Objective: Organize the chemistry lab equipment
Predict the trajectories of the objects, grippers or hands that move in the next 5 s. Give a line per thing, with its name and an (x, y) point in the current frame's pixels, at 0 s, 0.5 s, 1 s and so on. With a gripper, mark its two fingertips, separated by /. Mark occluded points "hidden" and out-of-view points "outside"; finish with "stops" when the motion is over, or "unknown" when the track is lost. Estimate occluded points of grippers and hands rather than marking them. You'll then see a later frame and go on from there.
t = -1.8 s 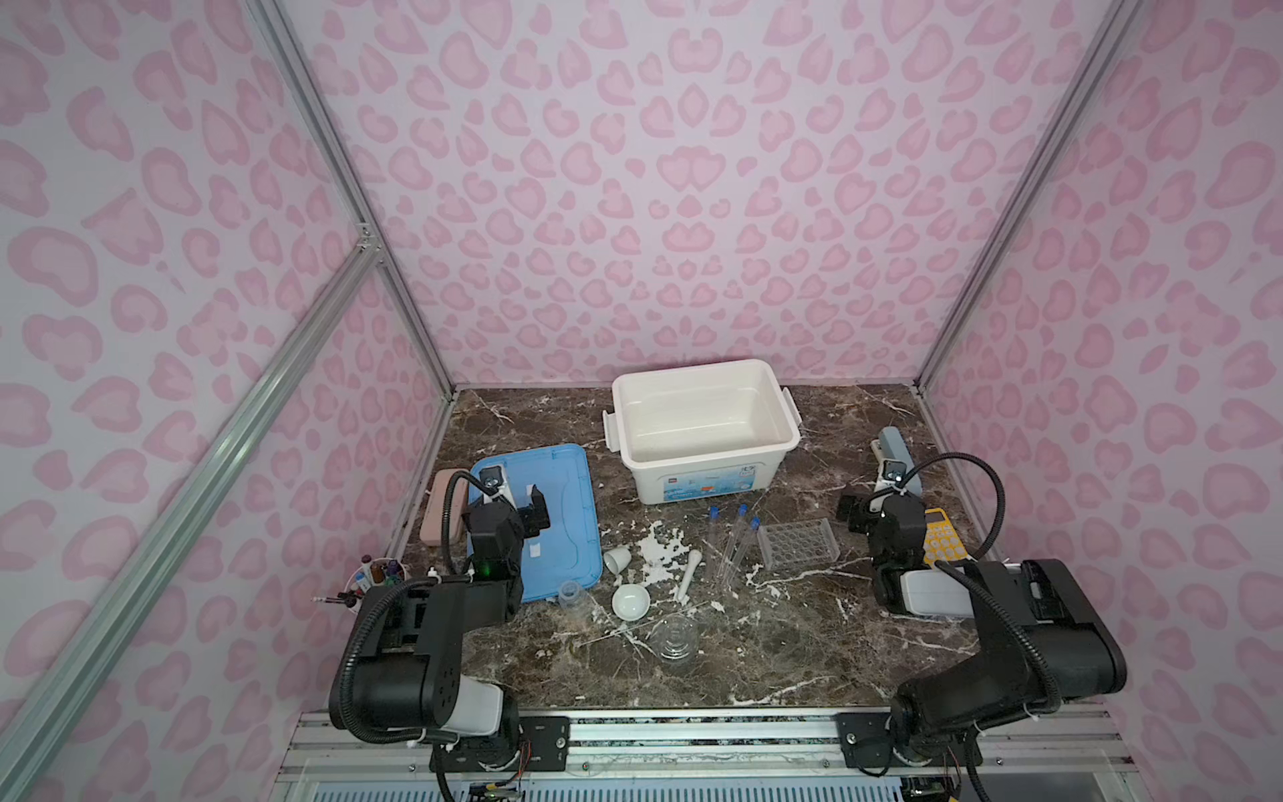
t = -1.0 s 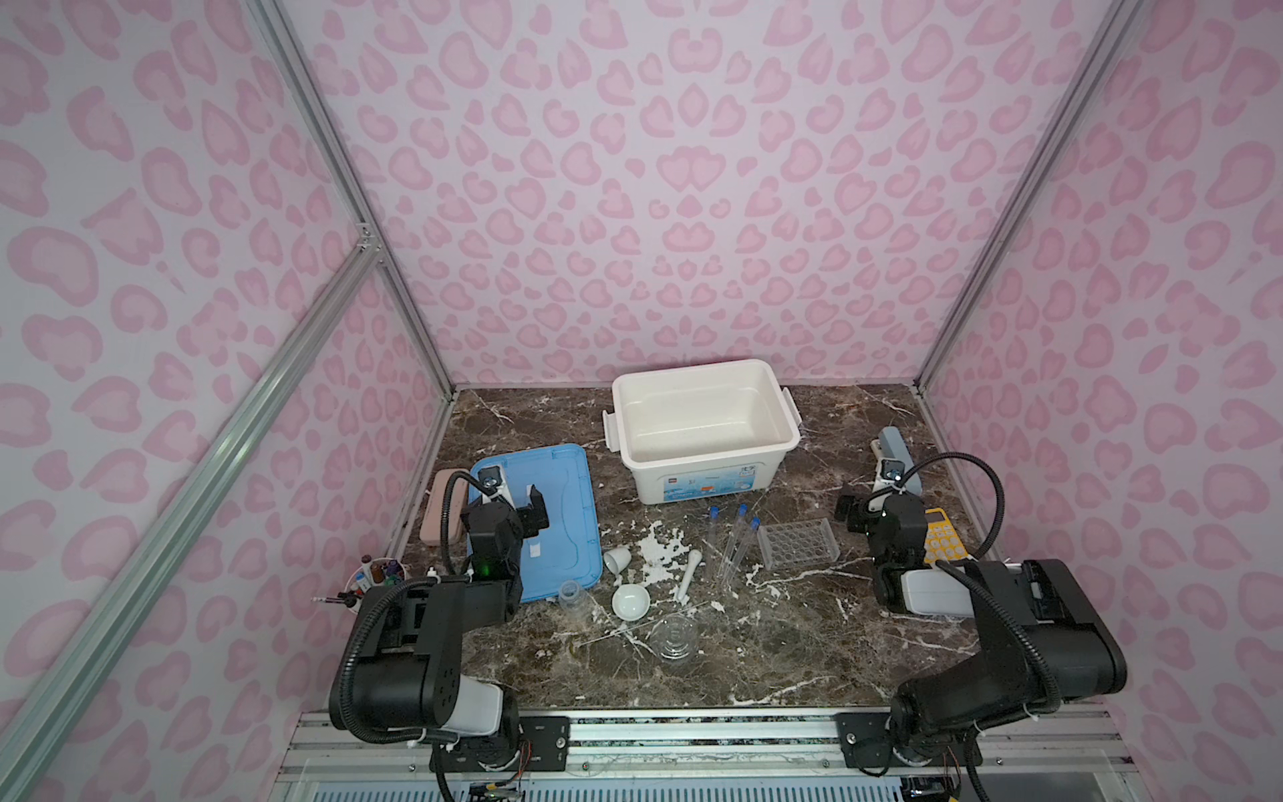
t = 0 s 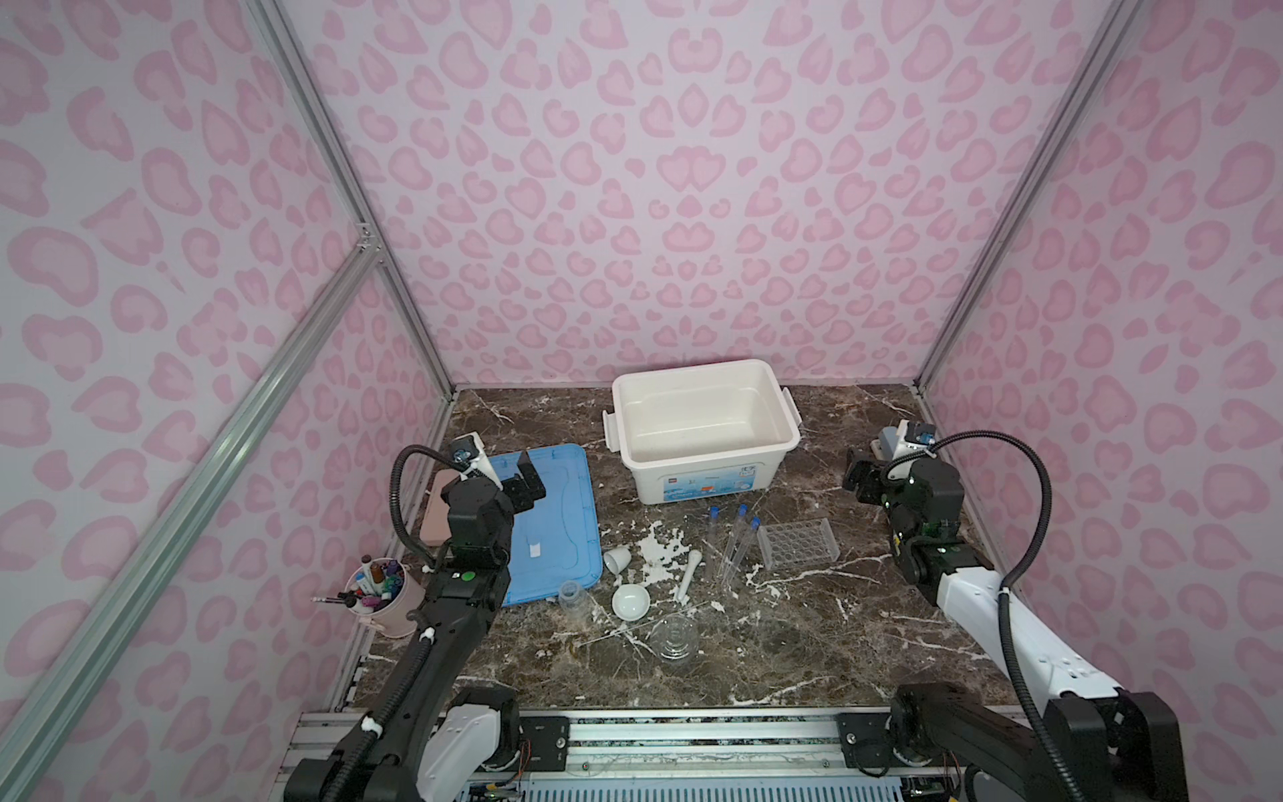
robot's left gripper: (471, 470)/(524, 454) (544, 489)/(600, 491) (632, 498)/(681, 511) (678, 512)/(720, 524) (695, 531)/(728, 540) (701, 539)/(727, 547) (703, 544)/(725, 551) stops
robot's right gripper: (850, 451)/(899, 459) (803, 479)/(846, 482) (807, 492)/(847, 496) (811, 491)/(849, 499) (799, 486)/(833, 493) (803, 489)/(838, 497) (805, 491)/(840, 499) stops

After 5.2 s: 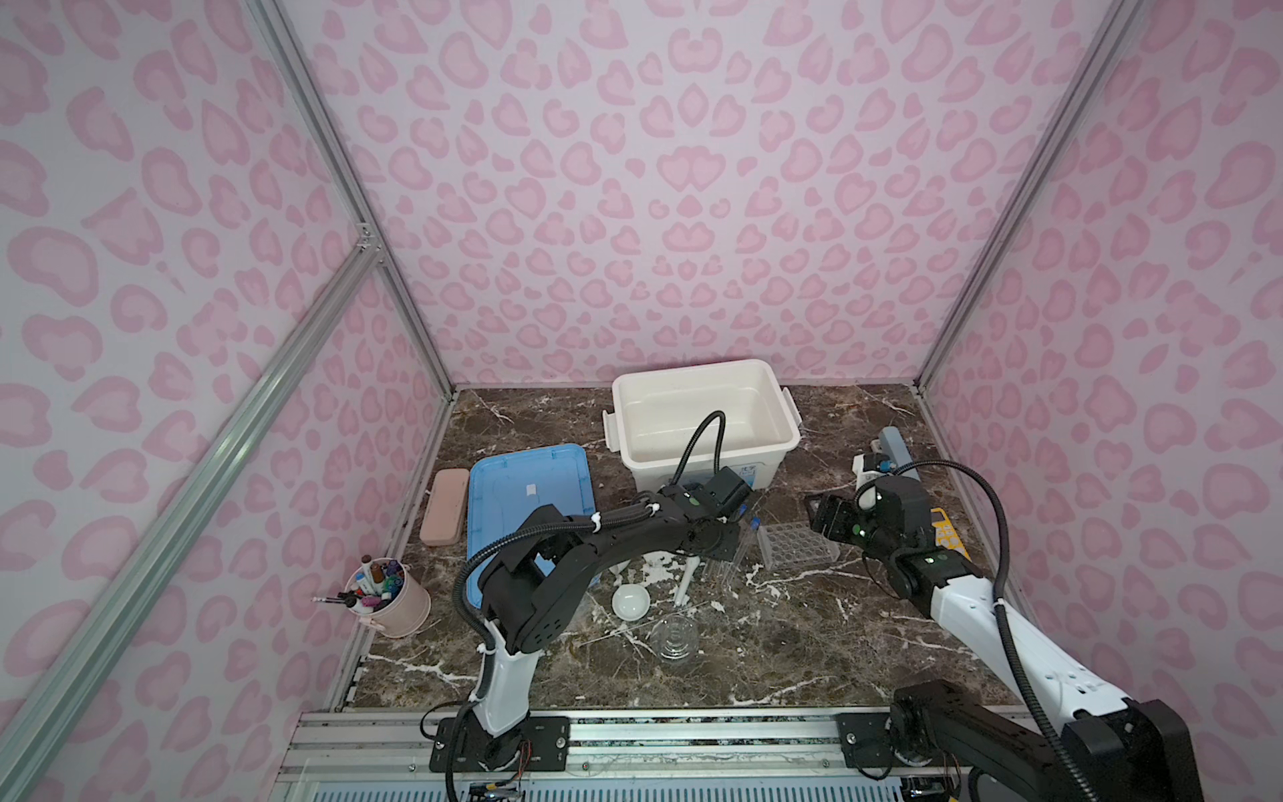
blue-capped test tube: hidden (736, 519) (746, 524) (754, 526) (756, 527) (758, 525) (759, 524) (775, 513) (798, 509) (814, 511) (820, 511)
robot's left gripper: (714, 544)/(721, 545) (716, 541)/(723, 544) (727, 540)/(734, 545) (734, 545)/(740, 550) (738, 547)/(744, 552) (739, 548)/(744, 553) (737, 548)/(745, 555) (720, 530)/(747, 550) (708, 531)/(737, 549) stops
robot's right gripper: (806, 499)/(840, 507) (782, 498)/(807, 504) (767, 503)/(782, 509) (762, 508)/(773, 514) (761, 507)/(769, 512) (761, 510)/(766, 513) (763, 512)/(767, 514) (779, 493)/(783, 494) (808, 481)/(814, 481) (823, 480)/(830, 480) (822, 481)/(829, 481)

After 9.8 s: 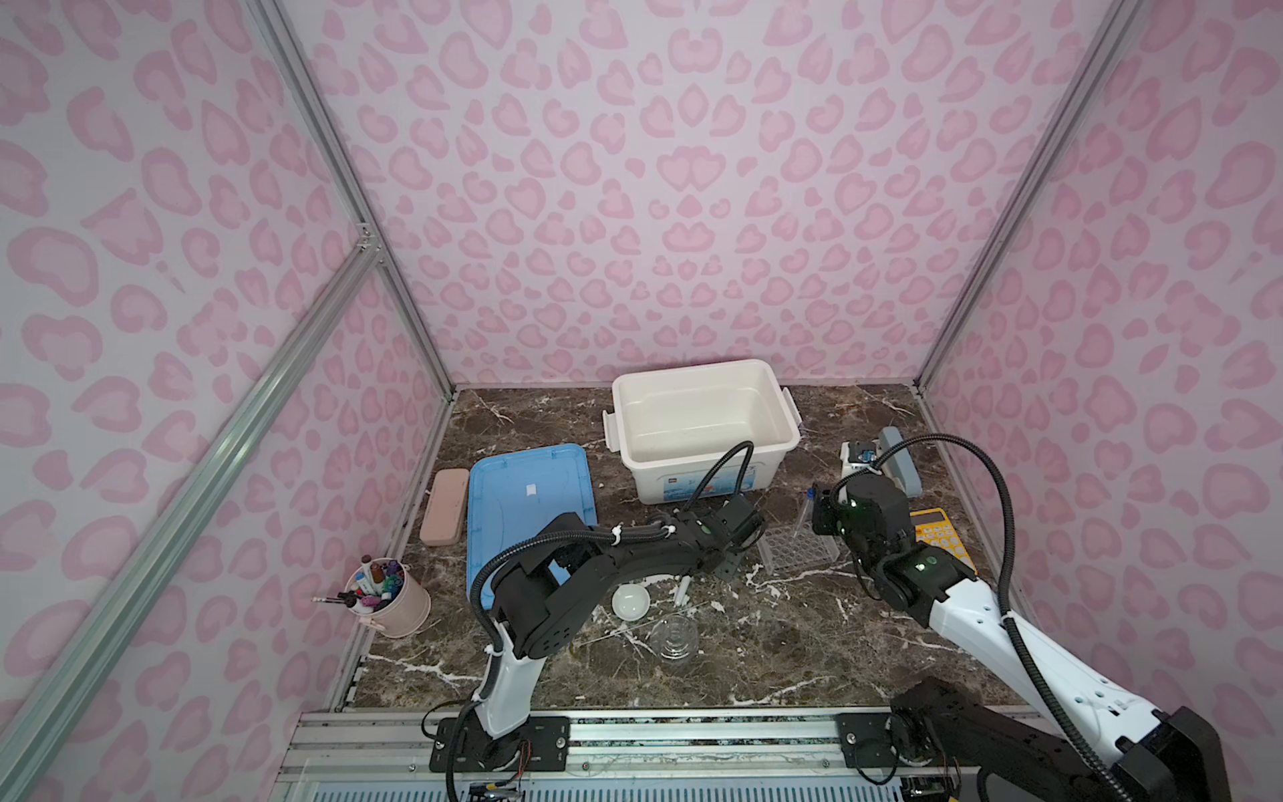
robot's left gripper: (707, 546)/(726, 557) (714, 550)/(721, 554) (716, 540)/(722, 543) (716, 532)/(723, 537) (725, 528)/(731, 533) (732, 527)/(738, 533) (731, 526)/(737, 532) (731, 526)/(737, 532) (731, 527)/(736, 533) (725, 522)/(743, 541) (709, 514)/(740, 541)
robot's right gripper: (815, 485)/(841, 486) (819, 482)/(849, 485) (824, 471)/(856, 475) (800, 471)/(824, 473) (785, 476)/(801, 479) (776, 476)/(787, 479) (774, 479)/(784, 483) (772, 480)/(779, 483) (772, 482)/(775, 484) (772, 483)/(775, 484) (778, 474)/(783, 474)

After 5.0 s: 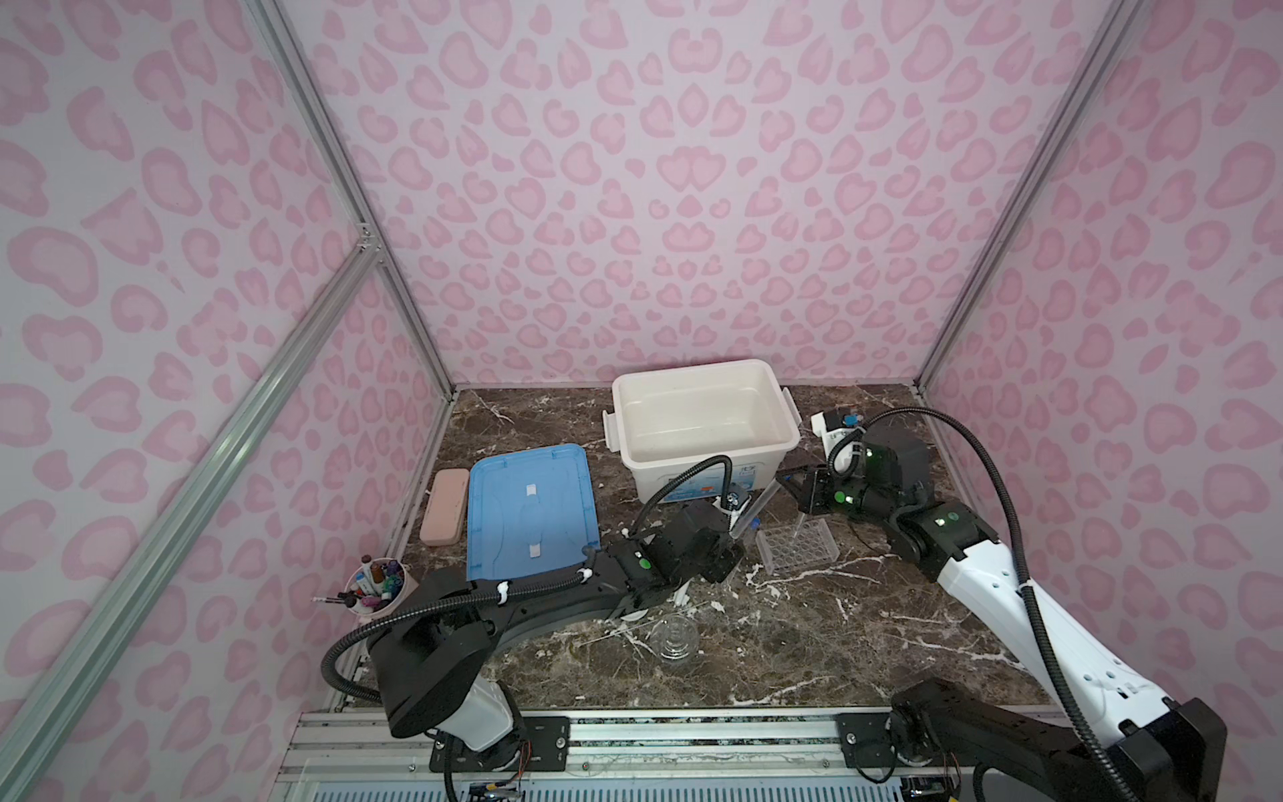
blue-capped test tube: (762, 501) (785, 513) stops
robot's left gripper: (709, 514)/(740, 541) (702, 522)/(735, 546) (703, 522)/(736, 546) (705, 523)/(737, 547) (707, 525)/(739, 549) (707, 525)/(738, 549) (707, 526)/(738, 551) (708, 529)/(738, 553) (707, 535)/(737, 559) stops
robot's right gripper: (778, 474)/(783, 474) (801, 485)/(807, 484) (800, 488)/(806, 487) (794, 491)/(800, 489) (794, 494)/(800, 493) (795, 494)/(801, 493) (794, 497)/(800, 496) stops

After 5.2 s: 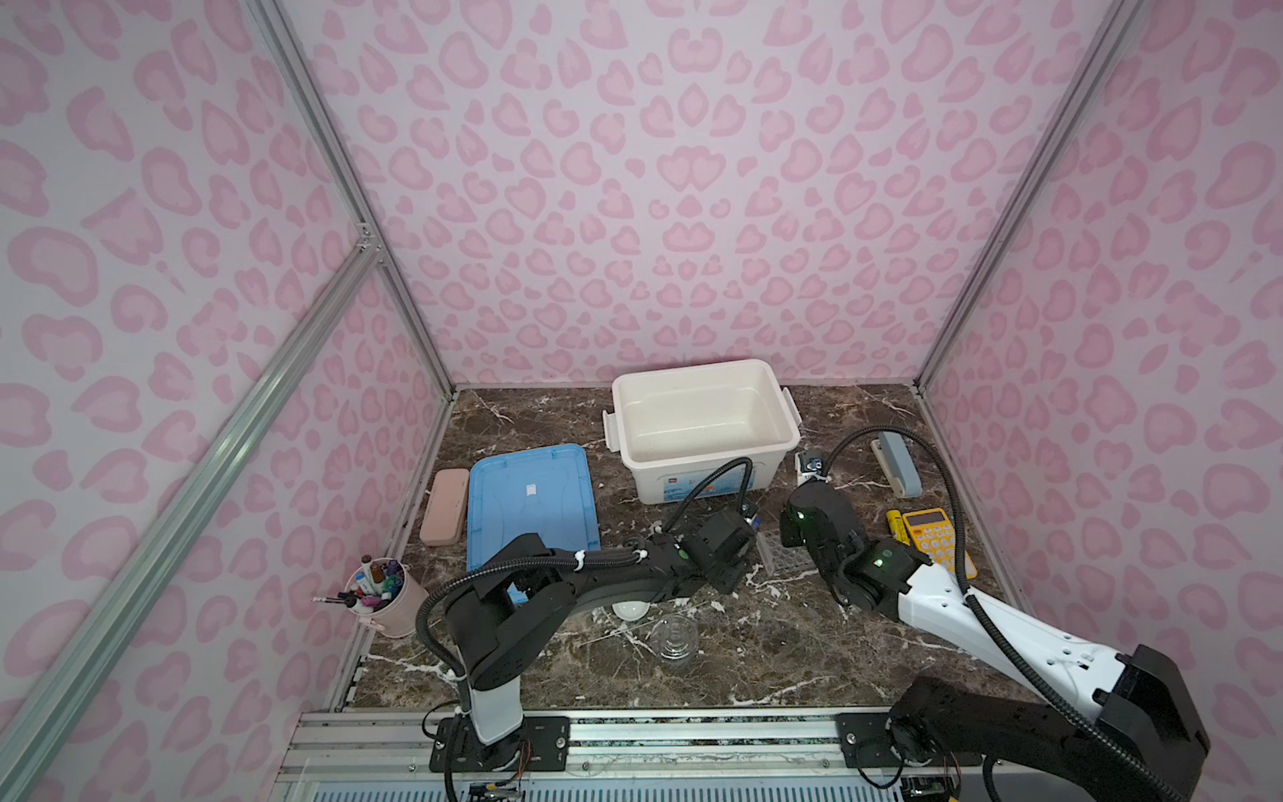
robot's left gripper: (713, 542)/(740, 564) (713, 546)/(739, 566) (716, 549)/(738, 566) (717, 555)/(733, 567) (715, 552)/(724, 558) (716, 547)/(733, 559) (721, 557)/(736, 567) (727, 560)/(732, 564) (719, 540)/(725, 544) (726, 537)/(732, 542) (733, 528)/(739, 534)
robot's right gripper: (787, 497)/(808, 495) (798, 482)/(822, 482) (791, 488)/(814, 487) (795, 487)/(818, 487) (807, 482)/(829, 484) (802, 479)/(822, 482) (809, 481)/(829, 484) (810, 482)/(829, 486) (799, 480)/(815, 483) (783, 476)/(796, 479) (771, 480)/(781, 483)

